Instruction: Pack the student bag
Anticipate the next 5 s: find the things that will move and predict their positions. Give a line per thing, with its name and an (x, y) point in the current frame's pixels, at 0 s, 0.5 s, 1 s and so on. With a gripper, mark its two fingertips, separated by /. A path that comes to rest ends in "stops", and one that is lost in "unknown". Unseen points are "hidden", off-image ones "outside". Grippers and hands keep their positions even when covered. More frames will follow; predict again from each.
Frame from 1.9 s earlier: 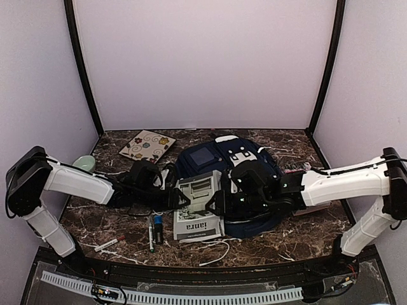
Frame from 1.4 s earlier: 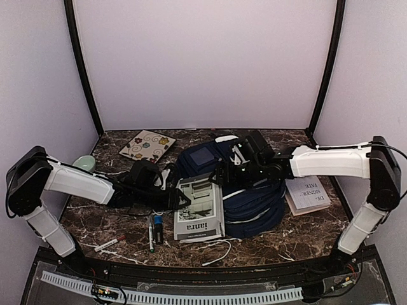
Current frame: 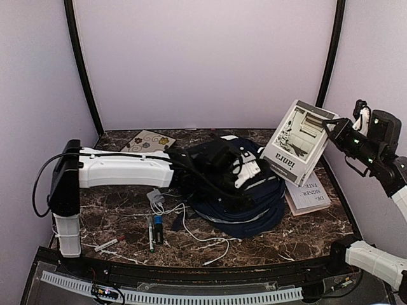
grey and white ianra book: (300, 143) (303, 163) (306, 167) (307, 168) (299, 164) (280, 168) (274, 173) (272, 176) (262, 168) (247, 176) (243, 178)
navy blue backpack: (230, 185) (230, 185) (230, 185) (230, 185) (231, 183) (230, 178) (227, 175) (225, 172) (229, 174) (229, 178) (228, 178)
robot's left gripper: (246, 189)/(254, 206) (252, 215)/(255, 225) (259, 199)/(265, 213) (261, 200)/(266, 210) (256, 188)/(257, 189) (244, 141)/(245, 143) (243, 127)/(244, 128) (240, 116)/(241, 118) (254, 130)/(255, 131) (247, 132)/(248, 133) (246, 134)/(247, 135)
robot's right gripper: (323, 123)/(326, 126) (324, 141)/(328, 144) (327, 144)/(331, 147) (327, 144)/(331, 147) (327, 141)/(331, 144) (305, 154)/(306, 159) (301, 145)/(303, 149) (300, 160)/(301, 164) (287, 157)/(289, 161) (254, 182)/(272, 195) (282, 168)/(294, 174)

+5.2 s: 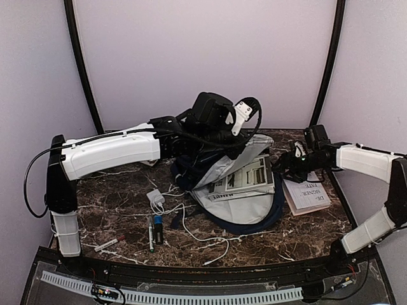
grey and white ianra book: (242, 179) (237, 184) (237, 187) (237, 187) (236, 187) (233, 187) (230, 186) (229, 187) (229, 187) (227, 188) (225, 190)
robot's left gripper: (245, 135)/(246, 136) (245, 133)/(246, 134) (245, 134)/(246, 135) (245, 137)/(246, 138) (247, 138)/(248, 139) (250, 145)/(251, 146) (245, 144)/(246, 145) stops
robot's right gripper: (272, 169)/(283, 176) (271, 164)/(280, 170) (258, 182)/(265, 186) (261, 197)/(270, 202) (254, 210)/(263, 215) (229, 208)/(237, 212) (237, 197)/(251, 203) (264, 176)/(273, 177) (251, 175)/(261, 176) (251, 199)/(255, 199) (245, 201)/(245, 201)

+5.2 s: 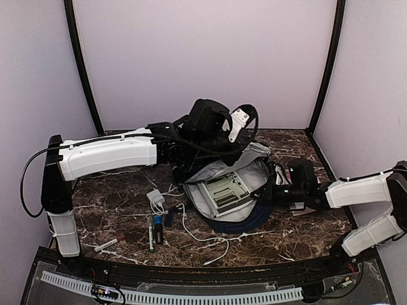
grey and white ianra book: (224, 190) (234, 181) (237, 175) stops
Designer Fate book with pink flowers: (303, 189) (303, 189) (303, 189) (303, 189) (302, 187) (298, 184) (293, 177) (299, 168) (307, 160) (302, 161) (279, 179)
robot's left gripper: (244, 143)/(245, 144) (251, 150)/(252, 151) (242, 144)/(243, 145) (241, 147)/(242, 148) (240, 146)/(241, 147) (240, 146)/(241, 147) (240, 146)/(241, 147) (238, 144)/(239, 145) (235, 141)/(236, 142) (237, 132)/(238, 133) (242, 126)/(243, 127)
robot's right gripper: (252, 194)/(253, 194) (264, 186)/(264, 186) (268, 158)/(283, 167) (307, 182)/(328, 197) (307, 195)/(321, 213) (307, 192)/(313, 202) (309, 190)/(309, 191) (320, 170)/(321, 170) (332, 155)/(332, 155) (334, 150)/(334, 151) (310, 175)/(310, 176)

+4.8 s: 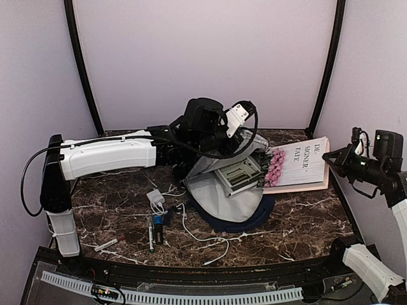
Designer Fate book with pink flowers: (294, 166) (265, 188) (242, 184) (229, 181) (228, 181) (228, 181) (228, 181) (223, 180) (214, 178) stops
robot's left gripper: (238, 129)/(239, 130) (243, 129)/(245, 130) (251, 141)/(252, 142) (249, 144)/(250, 145) (245, 143)/(246, 144) (245, 144)/(246, 145) (245, 146)/(246, 147) stops
robot's right gripper: (324, 156)/(324, 156) (300, 182)/(301, 182) (275, 177)/(275, 177) (257, 172)/(259, 177) (261, 166)/(273, 179) (261, 184)/(275, 192) (258, 195)/(272, 200) (248, 195)/(257, 199) (231, 194)/(238, 198) (249, 173)/(260, 184) (234, 176)/(243, 186)

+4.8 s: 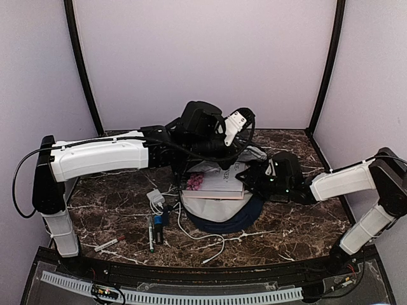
grey and white ianra book: hidden hidden hidden (243, 182) (244, 183) (245, 190) (245, 190) (245, 190) (241, 190) (238, 192) (238, 195)
Designer Fate book with pink flowers: (214, 177) (219, 182) (237, 183) (257, 177) (252, 171) (257, 176) (259, 180) (256, 181) (245, 185) (239, 192) (242, 198)
navy blue backpack: (219, 180) (219, 179) (223, 180) (229, 182) (232, 181) (233, 182) (233, 182) (233, 182) (232, 182) stops
robot's left gripper: (244, 147)/(245, 148) (246, 146)/(247, 147) (245, 141)/(246, 142) (269, 147)/(270, 148) (270, 147)/(271, 148) (257, 139)/(258, 139) (257, 139)/(258, 140) (256, 140)/(257, 141) (256, 141)/(257, 142) (252, 149)/(253, 150) (245, 155)/(256, 181)
robot's right gripper: (237, 177)/(246, 187) (233, 176)/(237, 182) (260, 188)/(263, 195) (274, 175)/(277, 183) (250, 169)/(256, 182) (259, 179)/(274, 195) (278, 181)/(299, 192) (277, 172)/(293, 178) (255, 184)/(269, 190) (262, 170)/(282, 179) (276, 192)/(294, 201)

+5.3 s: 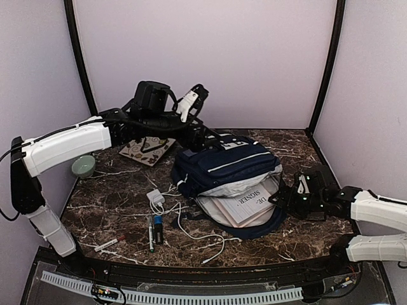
grey and white ianra book: (238, 195) (238, 195) (237, 196) (240, 192) (245, 186) (245, 186) hidden hidden hidden hidden hidden
Designer Fate book with pink flowers: (242, 199) (243, 199) (241, 200) (243, 191) (248, 179) (248, 179) (248, 179) hidden hidden hidden hidden
navy blue backpack: (230, 184) (230, 184) (229, 184) (227, 178) (225, 170) (223, 172) (222, 172) (222, 171) (222, 170) (222, 167) (222, 166)
robot's left gripper: (203, 125)/(220, 140) (174, 158)/(192, 158) (178, 159)/(190, 157) (182, 161)/(182, 161) (172, 181)/(173, 180) (154, 185)/(169, 184) (157, 198)/(166, 197) (160, 197)/(169, 196) (163, 195)/(173, 195) (166, 195)/(177, 194) (178, 199)/(181, 198)
robot's right gripper: (270, 199)/(284, 208) (272, 195)/(285, 204) (278, 206)/(285, 213) (279, 200)/(279, 201) (276, 155)/(279, 156) (299, 161)/(306, 165) (239, 212)/(245, 212) (213, 216)/(221, 215) (215, 211)/(222, 210) (219, 201)/(224, 200) (223, 198)/(225, 197)

